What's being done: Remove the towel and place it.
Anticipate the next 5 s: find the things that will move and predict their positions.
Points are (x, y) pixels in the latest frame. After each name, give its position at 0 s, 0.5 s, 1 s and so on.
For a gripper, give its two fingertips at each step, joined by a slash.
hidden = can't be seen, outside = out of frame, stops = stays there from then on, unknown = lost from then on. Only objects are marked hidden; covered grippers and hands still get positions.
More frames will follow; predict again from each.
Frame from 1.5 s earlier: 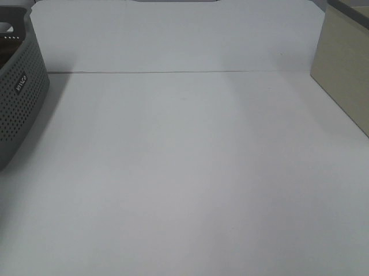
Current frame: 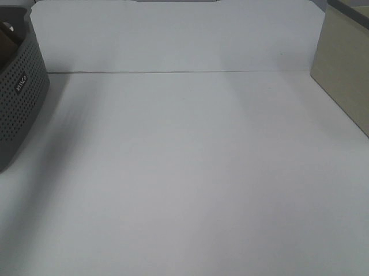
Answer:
brown towel: (7, 46) (22, 42) (59, 44) (81, 45) (89, 45) (91, 46) (92, 48) (110, 51) (139, 55) (168, 59) (176, 56)
right gripper: outside outside (242, 62)/(262, 29) (210, 52)/(227, 23) (156, 35)/(170, 13) (147, 48)/(156, 32) (138, 61)/(142, 52) outside outside outside outside

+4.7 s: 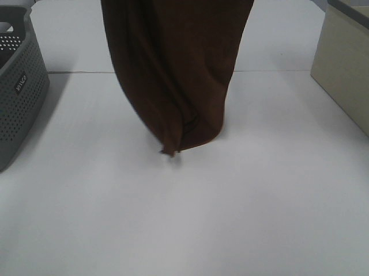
brown towel: (178, 60) (175, 54) (173, 47) (175, 41) (179, 41) (174, 42) (183, 44) (184, 46) (186, 47) (180, 55) (181, 75)

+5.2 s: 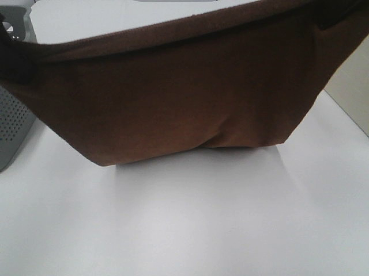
brown towel: (183, 85) (189, 144) (189, 171) (189, 195) stops
left gripper: (30, 79)/(36, 72) (23, 186)/(30, 180) outside outside outside outside outside outside (79, 175)/(130, 195) (46, 114)/(99, 124) (43, 101)/(92, 105)
right gripper: (318, 23)/(323, 28) (318, 125)/(324, 131) outside outside outside outside outside outside (298, 191)/(346, 180) (302, 101)/(353, 100) (289, 87)/(335, 87)

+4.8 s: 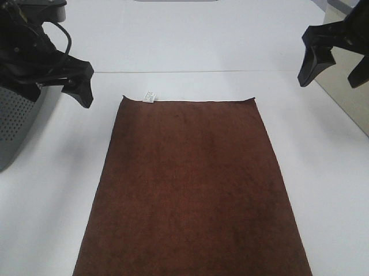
brown towel: (191, 197) (191, 197) (191, 197) (191, 197) (191, 197) (191, 197) (191, 197) (191, 196) (192, 187) (191, 178) (190, 175)
left gripper: (34, 101)/(87, 108) (56, 101)/(100, 102) (84, 106)/(124, 104) (94, 117)/(130, 114) (97, 116)/(133, 112) (114, 114)/(136, 112) (132, 112)/(139, 112) (137, 110)/(140, 110) (136, 88)/(139, 87) (135, 64)/(138, 62) (135, 60)/(138, 58)
right gripper: (302, 86)/(353, 87) (269, 89)/(309, 88) (254, 103)/(289, 102) (249, 115)/(281, 116) (246, 114)/(278, 115) (247, 112)/(268, 113) (250, 110)/(257, 110) (250, 108)/(253, 108) (251, 88)/(254, 88) (251, 67)/(254, 68) (250, 61)/(254, 62)

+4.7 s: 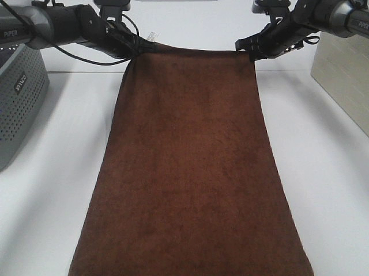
brown towel: (190, 174) (190, 176) (191, 179) (191, 180) (191, 179) (192, 179) stops
left gripper: (134, 56)/(138, 53) (135, 64)/(139, 62) (136, 73)/(140, 70) (137, 80)/(141, 78) (137, 79)/(141, 76) (137, 80)/(142, 77) (137, 82)/(143, 79) (137, 83)/(144, 79) (140, 77)/(148, 69) outside outside
right gripper: (251, 59)/(254, 60) (249, 63)/(253, 63) (248, 66)/(252, 66) (247, 69)/(250, 69) (246, 67)/(249, 67) (245, 65)/(250, 67) (245, 64)/(251, 67) (244, 62)/(253, 67) (244, 54)/(266, 57) outside outside

